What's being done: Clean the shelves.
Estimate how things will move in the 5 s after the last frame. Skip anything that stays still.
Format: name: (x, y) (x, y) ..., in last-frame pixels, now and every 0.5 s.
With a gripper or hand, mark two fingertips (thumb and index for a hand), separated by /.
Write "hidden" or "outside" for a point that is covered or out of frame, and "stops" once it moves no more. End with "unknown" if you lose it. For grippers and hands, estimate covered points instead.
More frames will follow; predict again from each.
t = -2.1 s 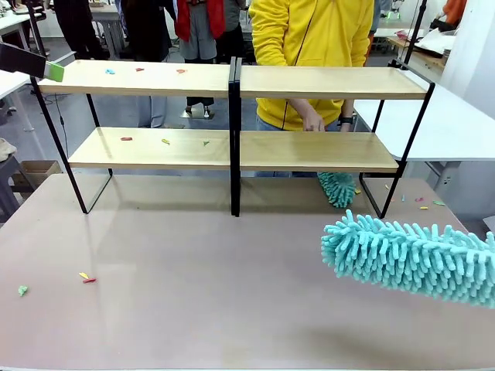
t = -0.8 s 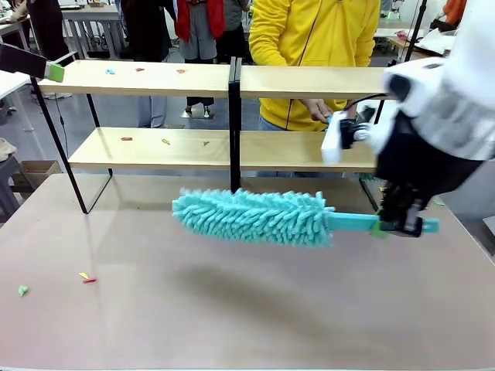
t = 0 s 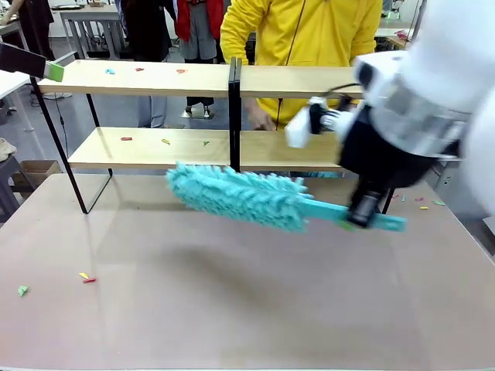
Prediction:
teal microfiber duster: (280, 201) (214, 153) (207, 159) (195, 147) (205, 144) (192, 143) (179, 142) (143, 147) (143, 148) (137, 162) (165, 192)
teal microfiber duster: (298, 157) hidden hidden hidden hidden hidden hidden hidden (136, 32) (101, 39) (56, 44)
small blue clip: (110, 71) (110, 71) (110, 71) (110, 71) (110, 71) (110, 71) (110, 71) (110, 71) (110, 71) (94, 72) hidden
small red clip: (139, 70) (139, 70) (139, 70) (139, 70) (139, 70) (139, 70) (139, 70) hidden hidden (101, 75) hidden
small orange clip: (181, 71) (181, 71) (181, 71) hidden hidden hidden hidden hidden hidden hidden (44, 124)
small red clip: (126, 139) (126, 139) (126, 139) (126, 139) (126, 139) (126, 139) (126, 139) (118, 141) (112, 141) hidden (9, 237)
small yellow clip: (166, 141) hidden hidden (166, 141) (166, 141) hidden hidden hidden hidden hidden (86, 248)
small green clip: (206, 143) hidden hidden hidden hidden hidden hidden hidden hidden (127, 222) (80, 283)
hand on the left: (273, 128)/(267, 135) (234, 137)/(229, 144) (222, 136)/(217, 143) outside outside outside outside outside outside outside (76, 14)/(66, 10)
robot's right gripper: (339, 216)/(336, 222) (262, 184)/(256, 188) (253, 189)/(247, 193) (219, 178)/(212, 179) (216, 178)/(210, 178) (212, 178)/(206, 178) (186, 176)/(180, 175) (151, 182)/(145, 183) (162, 177)/(156, 178) (171, 183)/(167, 185) (238, 175)/(237, 176)

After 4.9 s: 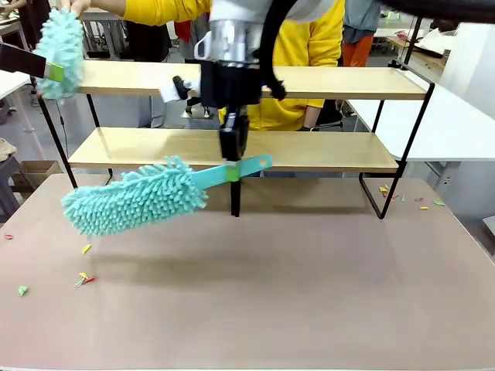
teal microfiber duster: (164, 193) (169, 189) (240, 173) (311, 156) (378, 129) (430, 63) (463, 22) (448, 43) (428, 97) (408, 158) (388, 219)
teal microfiber duster: (60, 51) (37, 17) (102, 68) (167, 120) (218, 160) (212, 159) (209, 158) (223, 158) (227, 158) stops
small orange clip: (39, 96) (67, 237) stops
hand on the left: (75, 15)/(64, 11) (78, 11)/(73, 5) (124, 56)/(119, 55) (170, 102)/(165, 105) (206, 138)/(201, 145) (202, 137)/(198, 144) (203, 137)/(199, 144) (217, 137)/(213, 144) (221, 137)/(217, 144) stops
robot's left gripper: (59, 75)/(19, 60) (59, 75)/(19, 60) (59, 74)/(18, 59) (59, 75)/(19, 60) (59, 74)/(18, 59) (59, 74)/(19, 60) (59, 74)/(19, 60) (64, 80)/(25, 66) (116, 190)/(94, 198) (109, 220)/(91, 238) (110, 211)/(90, 226)
robot's right gripper: (231, 178)/(229, 180) (242, 179)/(241, 180) (367, 179)/(366, 179) (401, 198)/(401, 199) outside outside outside outside outside stops

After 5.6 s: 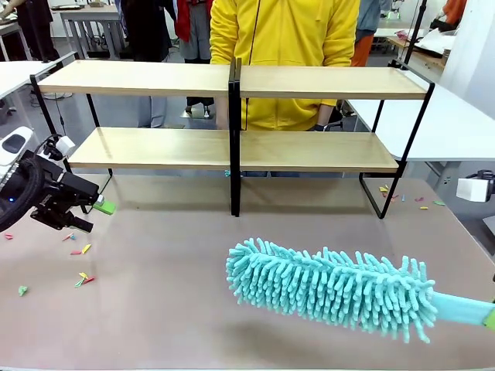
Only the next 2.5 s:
teal microfiber duster: (364, 292) (366, 257) (368, 236) (370, 267) (365, 293) (364, 303)
robot's right gripper: outside (485, 317)/(488, 321) (443, 256)/(445, 257) (450, 268)/(458, 271) (460, 218)/(454, 214) (467, 220)/(480, 197)

